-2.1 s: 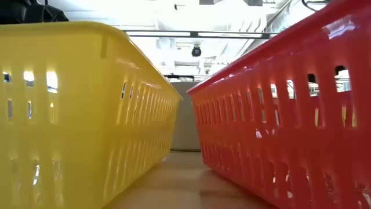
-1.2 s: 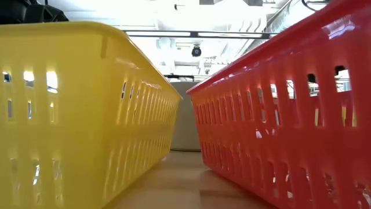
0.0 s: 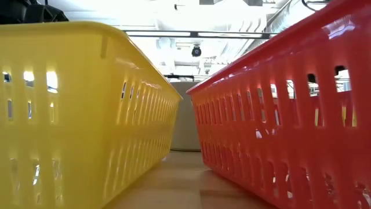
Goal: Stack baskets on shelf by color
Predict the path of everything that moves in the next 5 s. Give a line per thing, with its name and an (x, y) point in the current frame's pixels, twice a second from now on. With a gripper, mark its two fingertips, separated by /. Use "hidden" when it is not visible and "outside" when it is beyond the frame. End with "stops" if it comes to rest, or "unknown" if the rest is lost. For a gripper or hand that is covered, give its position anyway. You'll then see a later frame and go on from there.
left gripper: (90, 42)/(86, 42) (91, 40)/(87, 40) (93, 36)/(88, 36) (101, 24)/(91, 24) (107, 18)/(86, 19) (108, 40)/(75, 41) (108, 68)/(68, 70) (104, 77)/(62, 78) (97, 100)/(64, 101) (88, 109)/(77, 109) (93, 92)/(90, 92)

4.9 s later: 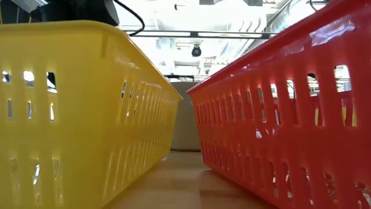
yellow slotted basket: hidden (134, 53) (144, 38) (146, 43) (148, 64) (147, 71) stops
left gripper: (88, 99)/(84, 99) (115, 63)/(113, 62) (142, 36)/(140, 35) (149, 46)/(147, 45) (146, 64)/(145, 63) (146, 70)/(144, 69) (146, 71)/(144, 69) (145, 71)/(143, 69) (144, 67)/(143, 64) (143, 69)/(141, 64) (148, 48)/(146, 46)
right gripper: (306, 71)/(309, 72) (306, 73)/(309, 74) (306, 74)/(309, 75) (306, 74)/(309, 75) (306, 74)/(309, 75) (306, 74)/(309, 75) (306, 74)/(309, 75) (306, 74)/(309, 75) (306, 73)/(309, 74) (305, 66)/(308, 67) (297, 43)/(300, 45)

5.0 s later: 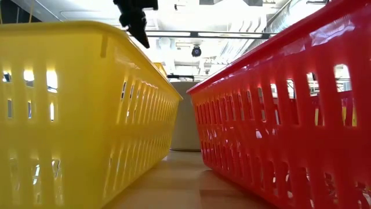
gray bin with handle: (197, 116) (197, 116) (197, 116) (197, 116) (197, 116) (197, 116) (197, 116) (197, 116) (198, 116) (195, 89) (190, 56)
left gripper: (148, 48)/(146, 46) (144, 38)/(142, 36) (139, 27)/(137, 25) (136, 24)/(134, 23) (132, 25)/(130, 24) (126, 27)/(125, 26) (121, 29)/(119, 27) stops
right gripper: (297, 43)/(300, 45) (283, 15)/(292, 22) (259, 9)/(282, 27) (239, 3)/(266, 23) (227, 15)/(248, 26) (221, 38)/(231, 34) (214, 62)/(213, 43) (232, 99)/(224, 79) (237, 105)/(232, 96) (224, 64)/(223, 59) (207, 14)/(210, 11)

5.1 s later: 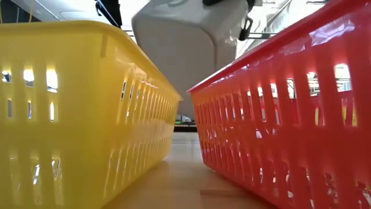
gray bin with handle: (189, 49) (180, 28) (192, 17) (198, 30) (203, 44) (197, 59) (191, 64) (190, 66) stops
right gripper: (204, 3)/(207, 2) outside outside outside (212, 40)/(213, 38) (206, 57)/(208, 54) (201, 65)/(202, 62) (200, 69)/(201, 66) (200, 69)/(201, 66) (199, 68)/(200, 65) (197, 67)/(198, 61)

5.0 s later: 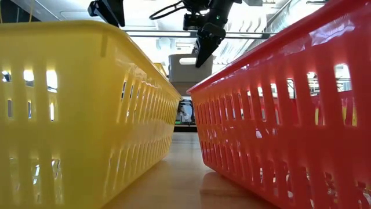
left gripper: (120, 31)/(123, 26) (120, 31)/(123, 26) (120, 31)/(123, 26) (117, 28)/(120, 24) (107, 23)/(109, 21) (94, 48)/(91, 44) (95, 67)/(83, 65) (91, 74)/(69, 74) (92, 77)/(69, 77) (95, 79)/(71, 79) (96, 80)/(72, 80)
right gripper: (197, 67)/(198, 61) (196, 65)/(198, 58) (195, 53)/(197, 48) (201, 34)/(202, 31) (219, 24)/(217, 21) (225, 20)/(224, 15) (228, 18)/(228, 15) (236, 13)/(237, 10) (239, 15)/(240, 12) (241, 18)/(242, 15) (241, 20)/(243, 17)

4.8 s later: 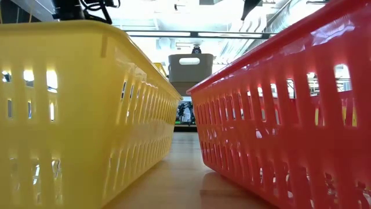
left gripper: (96, 80)/(72, 80) (96, 82)/(72, 82) (97, 84)/(72, 84) (98, 90)/(72, 90) (96, 92)/(71, 91) (92, 96)/(68, 94) (86, 104)/(63, 100) (80, 111)/(57, 107) (74, 118)/(53, 114) (68, 121)/(51, 117) (63, 120)/(56, 118)

